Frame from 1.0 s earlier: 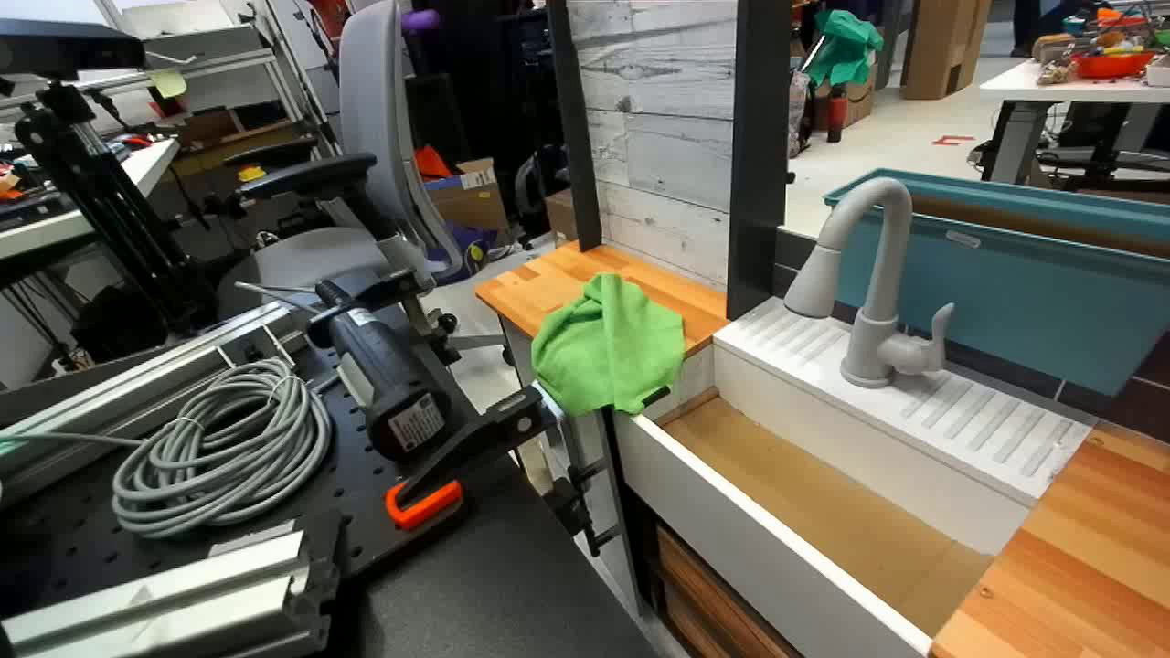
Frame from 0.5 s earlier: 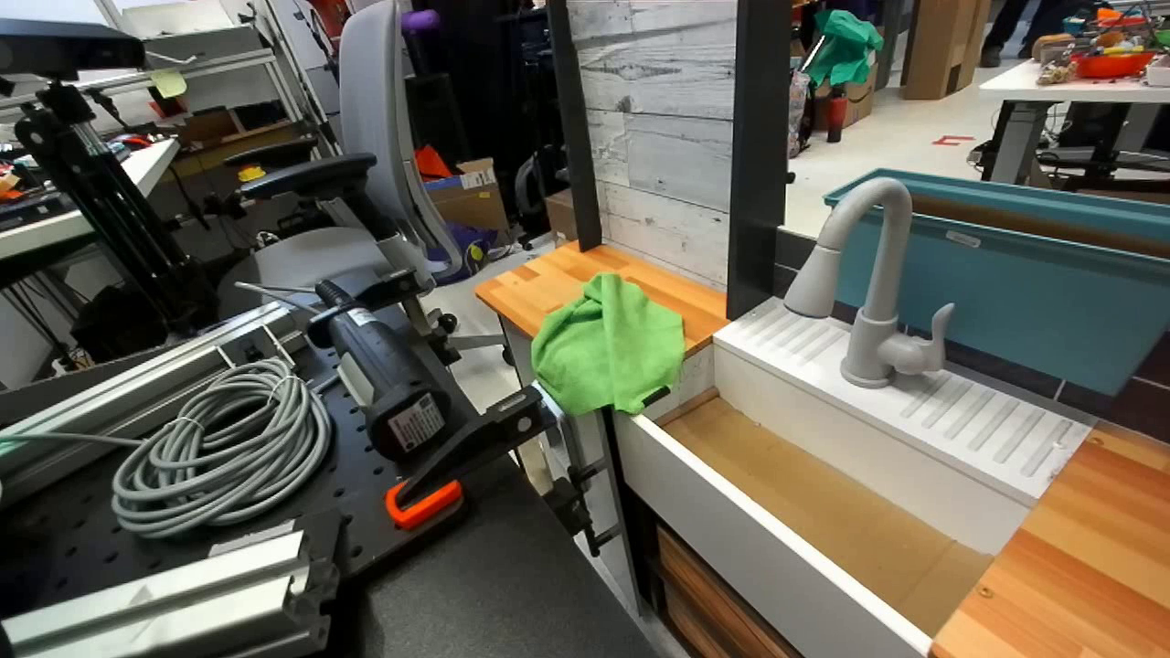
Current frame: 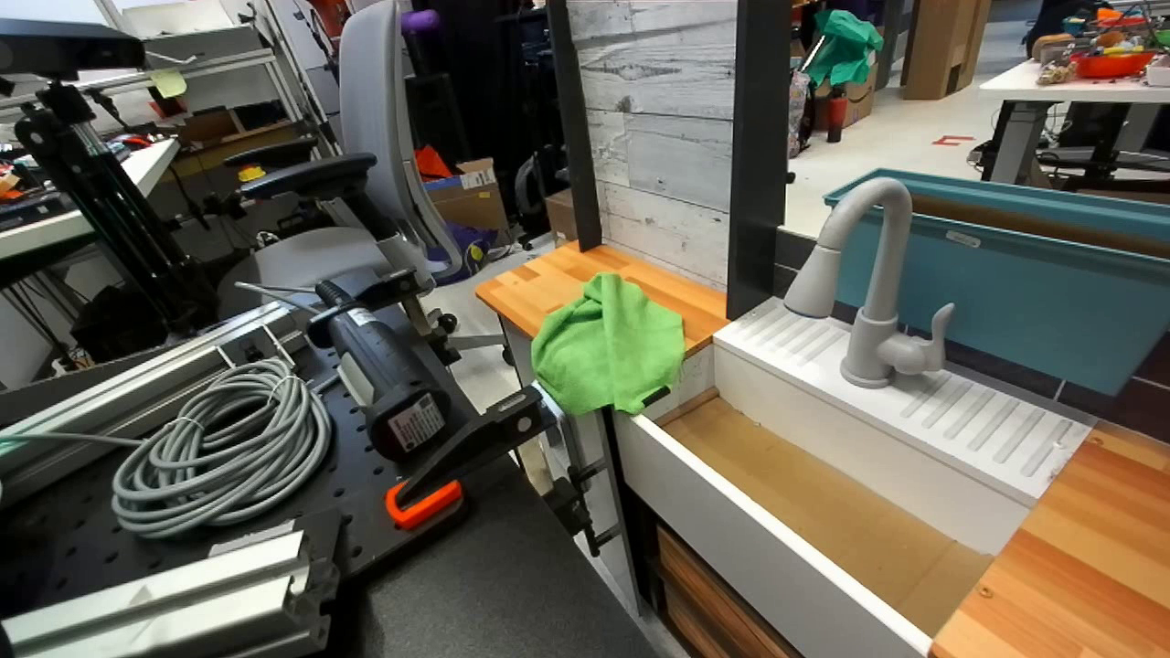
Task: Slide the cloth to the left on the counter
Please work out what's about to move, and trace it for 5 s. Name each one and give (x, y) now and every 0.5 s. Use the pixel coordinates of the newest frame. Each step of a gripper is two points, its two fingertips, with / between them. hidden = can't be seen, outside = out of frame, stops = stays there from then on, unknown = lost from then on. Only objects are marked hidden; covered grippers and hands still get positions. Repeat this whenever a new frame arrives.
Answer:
gripper: outside outside outside outside outside outside outside (546, 98)/(532, 82) (557, 129)/(541, 114) (610, 243)/(586, 222) (632, 315)/(605, 293)

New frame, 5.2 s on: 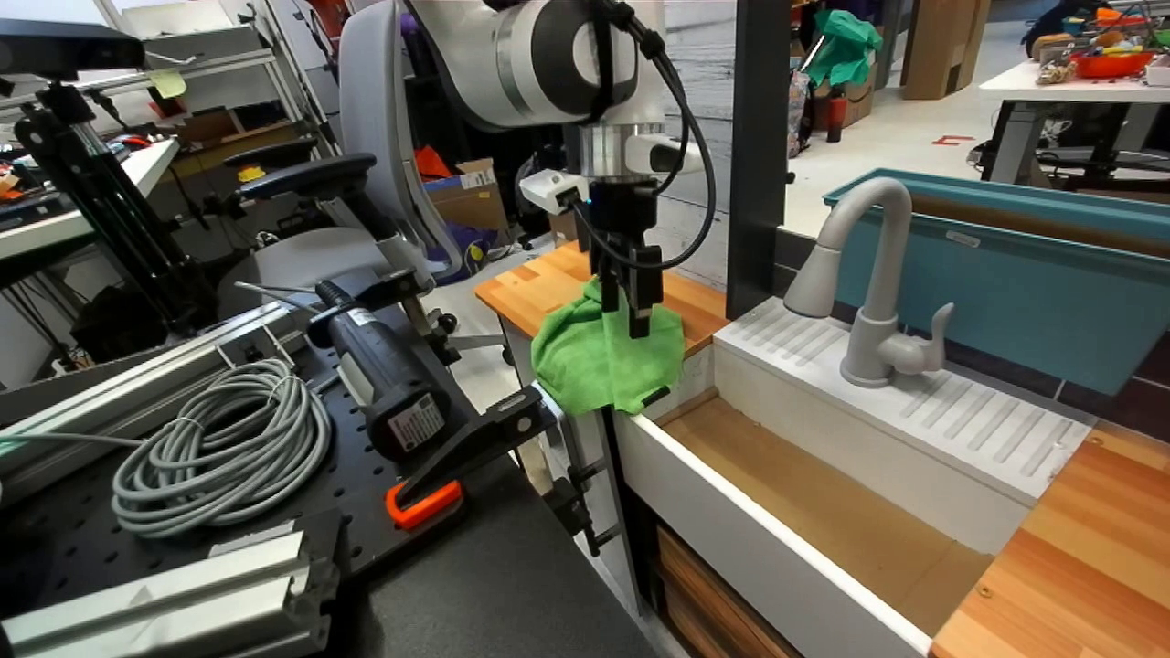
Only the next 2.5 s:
green cloth: (609, 345) (600, 340) (588, 331) (568, 310) (555, 301) (548, 296)
gripper: (639, 334)/(611, 311) (646, 357)/(615, 334) (627, 341)/(595, 324) (607, 318)/(575, 306) (592, 309)/(561, 299) (584, 293)/(554, 282)

